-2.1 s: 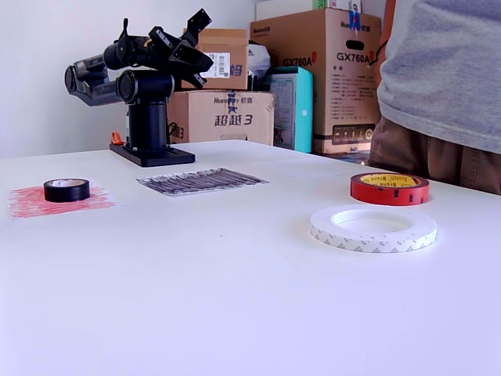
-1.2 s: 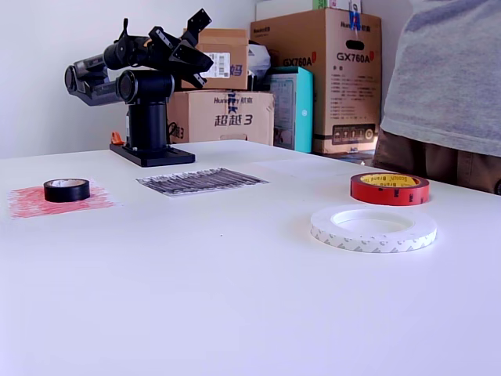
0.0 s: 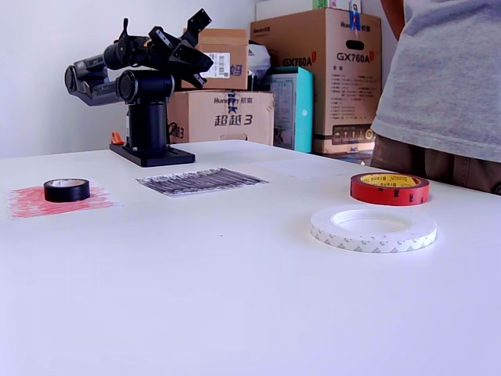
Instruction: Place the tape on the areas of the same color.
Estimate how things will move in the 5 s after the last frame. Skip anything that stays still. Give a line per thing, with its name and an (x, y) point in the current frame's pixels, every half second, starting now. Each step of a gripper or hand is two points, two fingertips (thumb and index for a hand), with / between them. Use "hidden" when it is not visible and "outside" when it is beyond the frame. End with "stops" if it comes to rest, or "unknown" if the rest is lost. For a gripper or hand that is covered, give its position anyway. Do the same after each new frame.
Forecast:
black robot gripper: (209, 64)/(212, 63) (210, 46)/(213, 44) (211, 31)/(214, 29) outside outside outside (308, 34)/(314, 32) (301, 69)/(307, 67) (292, 89)/(299, 88) (282, 100)/(290, 99) (278, 97)/(295, 96)

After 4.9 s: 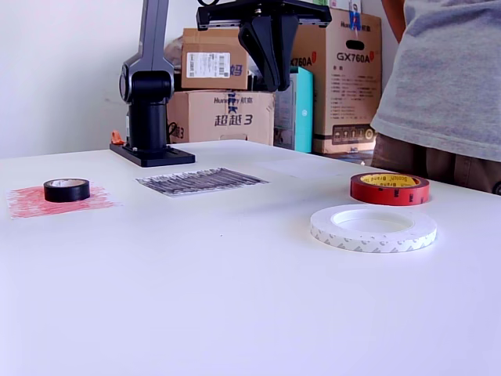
white tape roll: (373, 228) (373, 228) (373, 228) (373, 228) (373, 228) (373, 225) (373, 219) (370, 196) (364, 108) (330, 119) (286, 151)
black robot gripper: (273, 90)/(283, 89) (298, 127)/(342, 121) (293, 174)/(343, 167) (292, 201)/(343, 194) (294, 218)/(344, 211) (302, 222)/(341, 216) (312, 224)/(338, 218) (312, 198)/(337, 195) (328, 109)/(344, 107) (321, 118)/(328, 116) (276, 154)/(283, 152)

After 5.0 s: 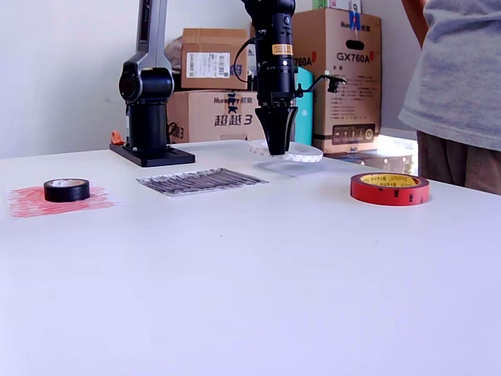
white tape roll: (286, 151) (294, 159) (306, 154) (310, 150) (308, 157) (306, 164) (272, 169) (230, 174) (199, 181) stops
black robot gripper: (276, 154)/(283, 152) (287, 164)/(294, 161) (300, 159)/(305, 156) (305, 154)/(310, 152) (303, 154)/(311, 151) (301, 154)/(312, 151) (214, 139)/(233, 139) (106, 121)/(134, 124) (7, 115)/(39, 121) (10, 132)/(38, 135) (45, 136)/(75, 139)
human hand: outside outside (407, 112)/(401, 119) (426, 175)/(413, 175) (409, 163)/(393, 166) (392, 151)/(373, 157) (343, 156)/(324, 159) (287, 165)/(267, 165) (247, 179)/(224, 176) (428, 176)/(417, 177) outside

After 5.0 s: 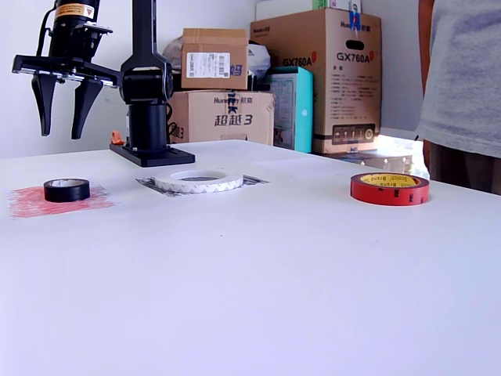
black robot gripper: (45, 136)/(75, 139) (60, 99)/(91, 106) (123, 58)/(153, 64) (159, 93)/(184, 96) (162, 108)/(186, 112) (158, 128)/(182, 129) (156, 142)/(179, 142) (154, 155)/(177, 155) (155, 164)/(178, 164) (156, 171)/(179, 170) (156, 170)/(179, 169)

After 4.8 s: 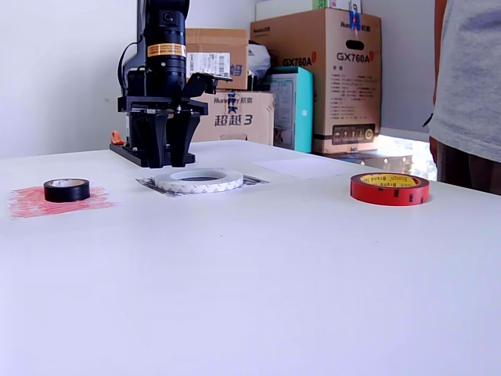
white tape roll: (199, 181) (199, 181) (198, 181) (193, 180) (187, 179) (184, 180) (184, 180) (184, 180) (184, 180) (184, 180) (180, 180)
black robot gripper: (156, 168)/(179, 167) (156, 173)/(179, 171) (154, 179)/(177, 177) (154, 182)/(173, 180) (156, 177)/(169, 175) (154, 170)/(167, 170) (140, 172)/(166, 171) (142, 178)/(167, 177) (142, 182)/(167, 180) (141, 184)/(165, 181) (149, 177)/(162, 175)

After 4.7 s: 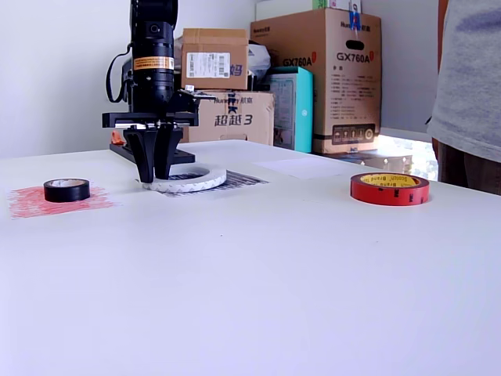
white tape roll: (184, 178) (176, 181) (169, 184) (169, 184) (169, 184) (169, 184) (169, 184) (169, 184) (167, 182) (171, 158) (191, 85)
black robot gripper: (146, 183)/(162, 180) (152, 172)/(162, 171) (154, 162)/(162, 162) (123, 150)/(146, 152) (111, 157)/(142, 159) (111, 161)/(146, 162) (110, 176)/(145, 176) (114, 186)/(148, 185) (120, 186)/(144, 184) (126, 163)/(146, 161) (144, 88)/(164, 87)

